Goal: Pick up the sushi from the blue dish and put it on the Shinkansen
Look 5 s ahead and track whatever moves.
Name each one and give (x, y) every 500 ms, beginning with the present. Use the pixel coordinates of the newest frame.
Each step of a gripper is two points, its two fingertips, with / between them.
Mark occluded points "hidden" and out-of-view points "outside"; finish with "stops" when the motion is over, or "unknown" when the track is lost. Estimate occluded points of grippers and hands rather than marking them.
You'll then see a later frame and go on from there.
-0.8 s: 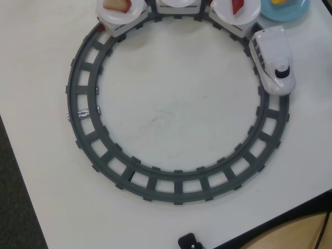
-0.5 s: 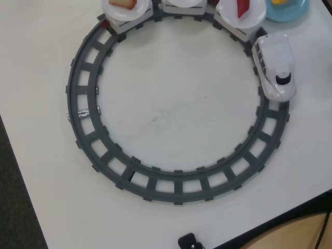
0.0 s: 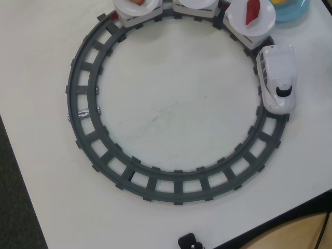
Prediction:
yellow egg sushi: (281, 0) (281, 0) (281, 0) (281, 0) (281, 0) (281, 0) hidden hidden (305, 22) (306, 56) (303, 63)
white Shinkansen toy locomotive: (278, 79) (279, 89) (279, 99) (277, 110) (275, 120) (271, 129) (265, 139) (259, 148) (251, 155) (242, 163) (233, 169)
red tuna sushi: (253, 10) (260, 18) (267, 27) (273, 36) (278, 45) (282, 55) (285, 66) (287, 77) (287, 87) (285, 99) (283, 110)
pink and white sushi: (134, 0) (147, 0) hidden hidden hidden hidden hidden hidden (217, 0) (226, 1) (236, 3)
train car with white plate: (250, 19) (258, 27) (264, 35) (270, 44) (275, 53) (279, 63) (281, 73) (282, 84) (283, 94) (281, 105) (278, 115)
train car with white plate: (196, 0) (206, 0) (216, 1) (225, 4) (235, 8) (243, 13) (251, 21) (259, 29) (265, 38) (271, 46) (276, 56)
train car with white plate: (138, 2) (148, 0) (158, 0) (168, 0) (178, 0) (187, 0) (198, 0) (208, 0) (218, 1) (227, 5) (236, 10)
white robot gripper: outside outside outside outside outside (293, 7)/(281, 0) (288, 6)/(279, 0) (293, 4)/(286, 0) (308, 26)/(300, 20) (309, 62)/(299, 52) (306, 68)/(295, 58)

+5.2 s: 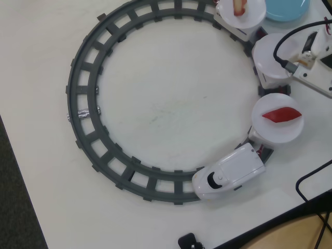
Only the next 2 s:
yellow egg sushi: (302, 65) (292, 76) (288, 88) (287, 98) (286, 106)
white Shinkansen toy locomotive: (229, 172) (218, 177) (206, 181) (194, 183) (184, 184)
red tuna sushi: (282, 115) (278, 126) (272, 136) (265, 146) (259, 154)
pink and white sushi: (240, 4) (248, 10) (256, 18) (263, 26) (268, 32)
train car with white plate: (277, 120) (272, 130) (266, 141) (259, 149) (253, 156)
train car with white plate: (278, 60) (282, 70) (283, 80) (282, 91) (282, 99)
train car with white plate: (240, 12) (249, 18) (257, 26) (263, 35) (268, 42)
white robot gripper: (305, 71)/(294, 60) (296, 82)/(284, 71) (293, 94)/(274, 76) outside outside

